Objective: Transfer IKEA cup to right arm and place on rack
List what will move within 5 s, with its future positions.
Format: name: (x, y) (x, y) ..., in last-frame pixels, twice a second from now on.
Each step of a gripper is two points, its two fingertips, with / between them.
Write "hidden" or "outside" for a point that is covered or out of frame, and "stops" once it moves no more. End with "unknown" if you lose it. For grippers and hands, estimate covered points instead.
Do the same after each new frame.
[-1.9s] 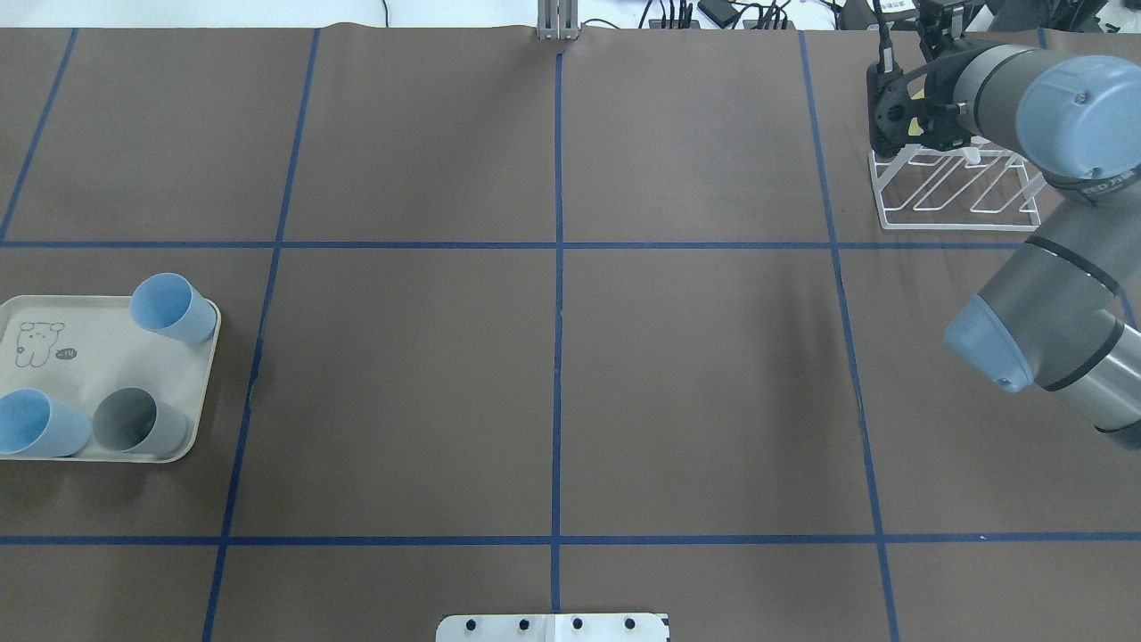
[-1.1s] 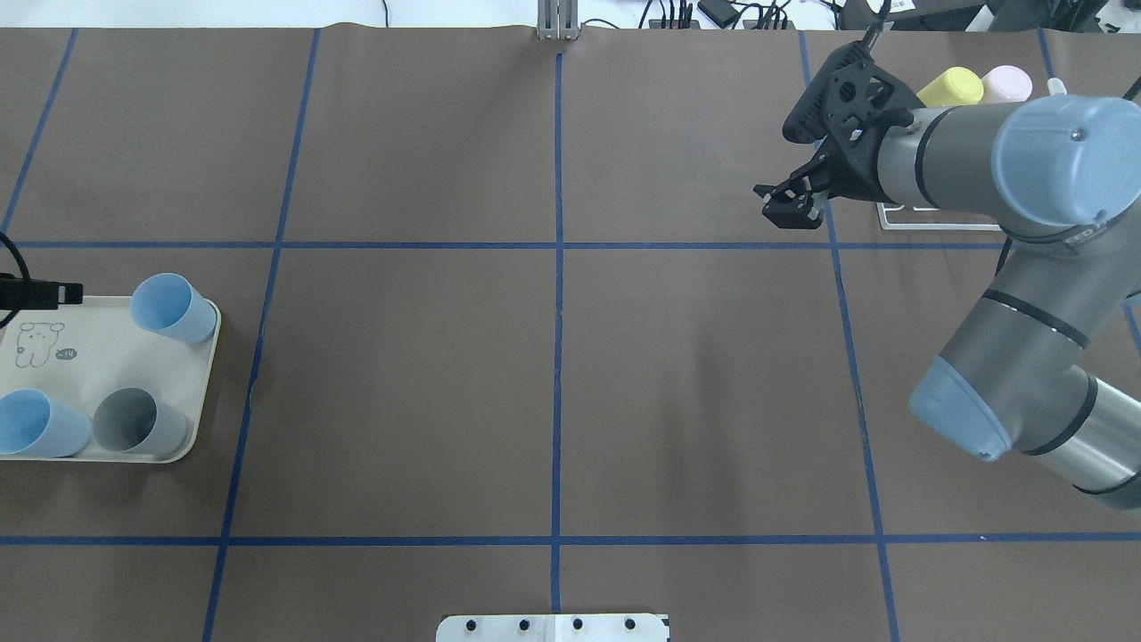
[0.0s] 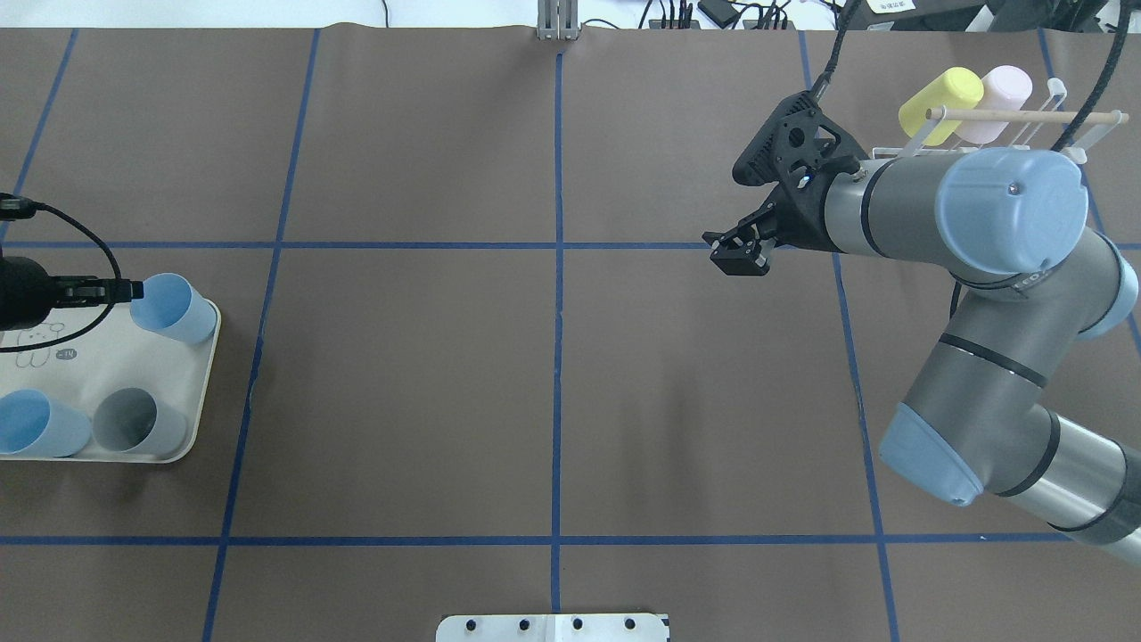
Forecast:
light blue cup: (173, 309) (173, 308) (173, 305) (155, 292) (158, 264) (256, 246) (374, 252) (432, 278) (467, 310) (495, 337) (515, 347)
robot's left gripper: (109, 291)/(143, 292) (128, 298)/(150, 298) (132, 298)/(138, 298) (117, 285)/(118, 285) (108, 260)/(109, 260) (197, 240)/(198, 240) (333, 259)/(334, 258) (387, 279)/(387, 279) (419, 316)/(420, 315) (444, 343)/(445, 343) (469, 350)/(470, 349)
robot's right gripper: (709, 239)/(754, 178) (710, 240)/(755, 178) (710, 240)/(755, 178) (705, 245)/(749, 183) (662, 279)/(700, 215) (597, 335)/(629, 267) (543, 367)/(575, 296) (524, 389)/(555, 314) (518, 394)/(548, 317) stops

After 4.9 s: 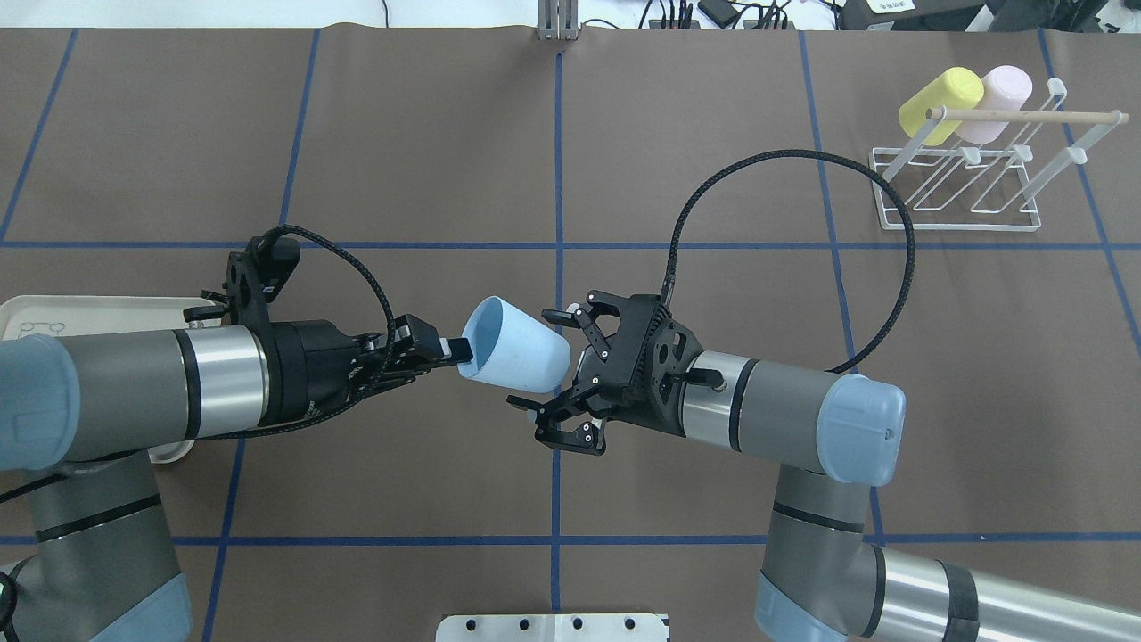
light blue cup: (513, 346) (517, 349) (521, 352) (523, 357) (544, 340) (625, 260) (756, 196) (902, 141) (1033, 82) (1076, 56) (1080, 36)
robot's left gripper: (465, 350)/(466, 349) (471, 352)/(472, 351) (472, 354)/(473, 354) (463, 355)/(480, 344) (383, 341)/(434, 315) (197, 317)/(262, 314) outside/(58, 293) outside stops
robot's right gripper: (513, 398)/(544, 320) (512, 399)/(543, 321) (509, 397)/(534, 332) (509, 401)/(530, 345) (538, 375)/(561, 322) (615, 295)/(636, 243) (756, 218)/(766, 159) (947, 155)/(936, 98) (1102, 89)/(1070, 40) (1130, 54)/(1097, 10) (1128, 29)/outside

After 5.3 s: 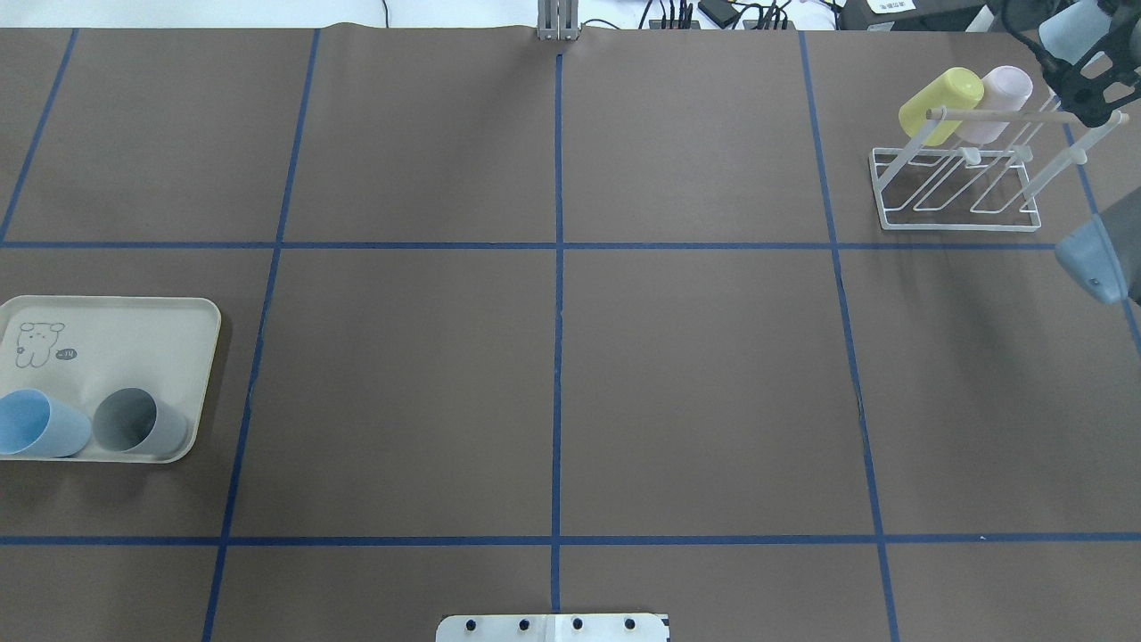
light blue cup: (1077, 30) (1079, 43) (1080, 56) (1072, 73) (1073, 79) (1070, 83) (1065, 85) (1057, 93) (1044, 106) (1045, 108) hidden
robot's right gripper: (1122, 26)/outside (1127, 40)/(1093, 5) (1125, 53)/(1091, 20) (1119, 67)/(1084, 35) (1123, 72)/(1088, 40) (1119, 76)/(1084, 44) (1115, 77)/(1080, 46) (1118, 81)/(1073, 43) (1116, 81)/(1066, 39) (1077, 65)/(1036, 15) (1015, 113)/(1012, 39)

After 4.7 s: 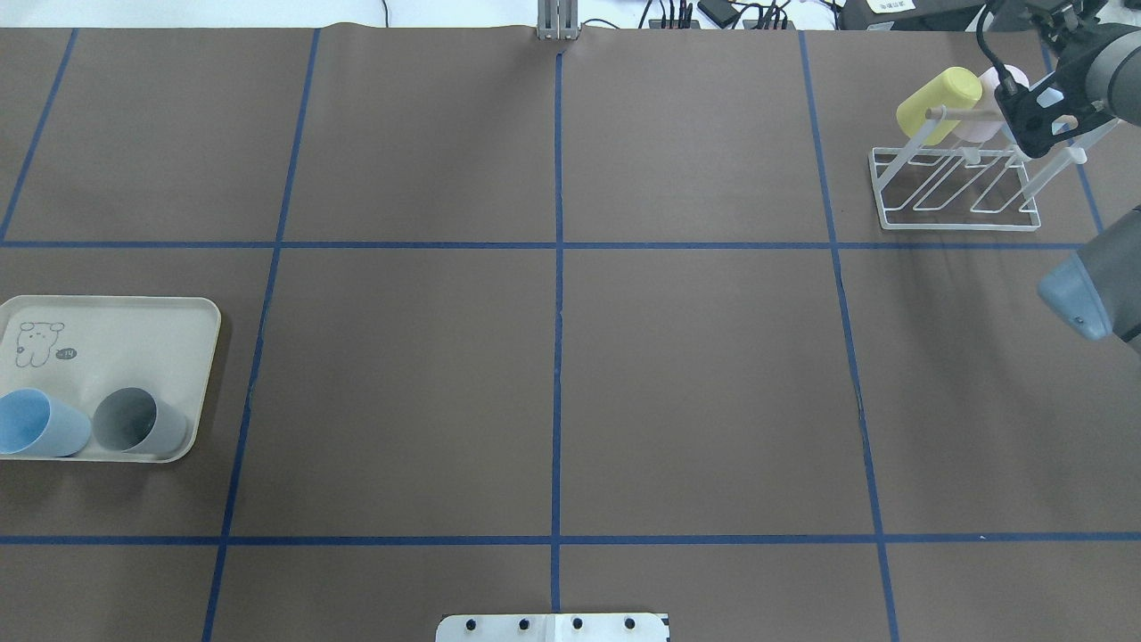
robot's right gripper: (1053, 79)/(1025, 19) (974, 142)/(992, 62) (837, 224)/(871, 155) (776, 268)/(815, 205) (764, 291)/(801, 226) (764, 294)/(799, 229) (763, 294)/(798, 230) (760, 293)/(795, 228) (726, 307)/(760, 241) (652, 339)/(681, 268) (590, 383)/(619, 309)

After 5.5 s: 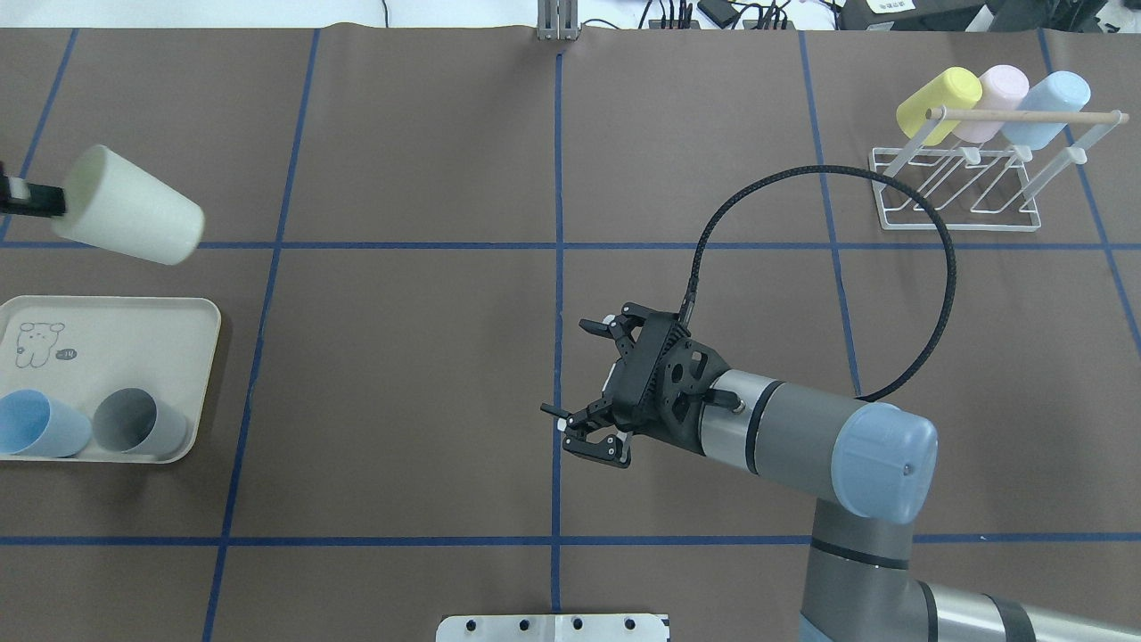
white cup: (128, 207) (318, 302) (432, 351) (473, 366) (496, 373) (503, 378) (503, 385) (507, 387) (509, 386) (513, 382) (538, 343)
robot's left gripper: (183, 247)/(184, 246) (317, 316)/(318, 315) (394, 346)/(395, 345) (437, 352)/(438, 352) (447, 363)/(449, 363) (451, 369)/(452, 369) (451, 375)/(452, 375) (457, 381)/(458, 381) (456, 383)/(460, 381) (436, 387)/(470, 375) (366, 366)/(421, 348)
robot's right gripper: (523, 430)/(558, 350) (511, 456)/(543, 373) (506, 459)/(538, 374) (502, 458)/(534, 372) (499, 457)/(532, 371) (499, 456)/(532, 370) (499, 455)/(532, 369) (500, 450)/(532, 367) (505, 429)/(528, 371) (508, 425)/(530, 367) (530, 382)/(554, 329)

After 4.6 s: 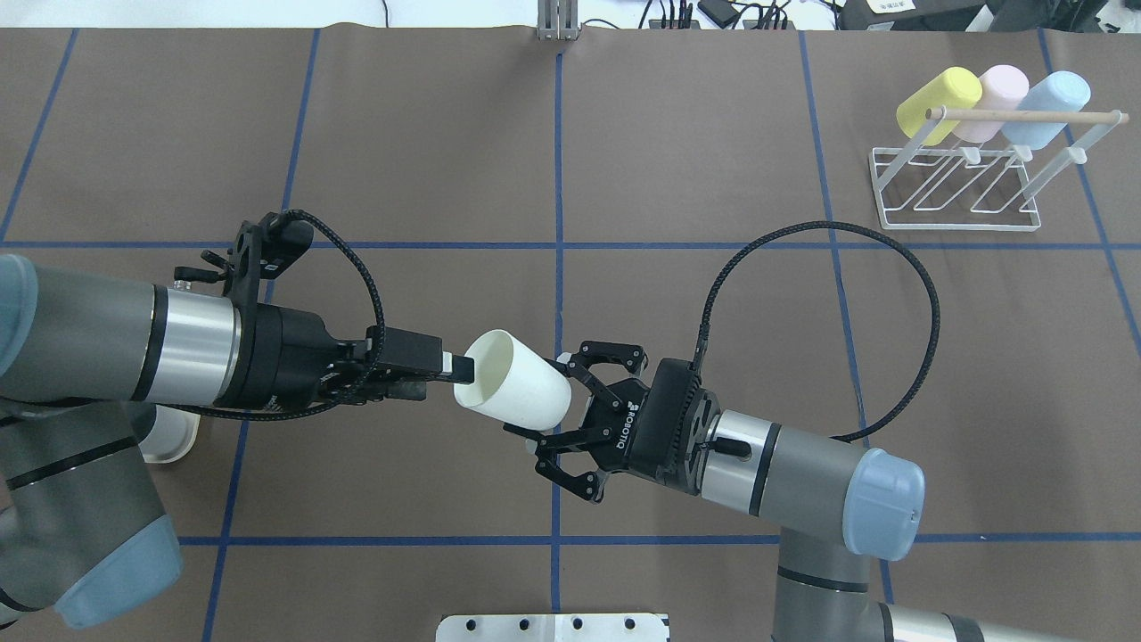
white cup: (513, 382) (542, 337) (629, 275) (723, 212) (898, 140) (1068, 114) (1078, 121) (1055, 133) (1043, 151) (1031, 155) (1020, 152)
robot's left gripper: (428, 387)/(469, 372) (350, 361)/(406, 345) (171, 326)/(234, 331) outside/(45, 304) outside outside stops
robot's right gripper: (509, 422)/(531, 365) (536, 375)/(560, 322) (631, 325)/(657, 279) (722, 251)/(743, 201) (923, 159)/(924, 103) (1127, 111)/(1098, 64) outside/(1111, 72) (1112, 128)/(1081, 89) (1095, 145)/(1063, 109) (1081, 147)/(1047, 114) (1066, 143)/(1027, 113)

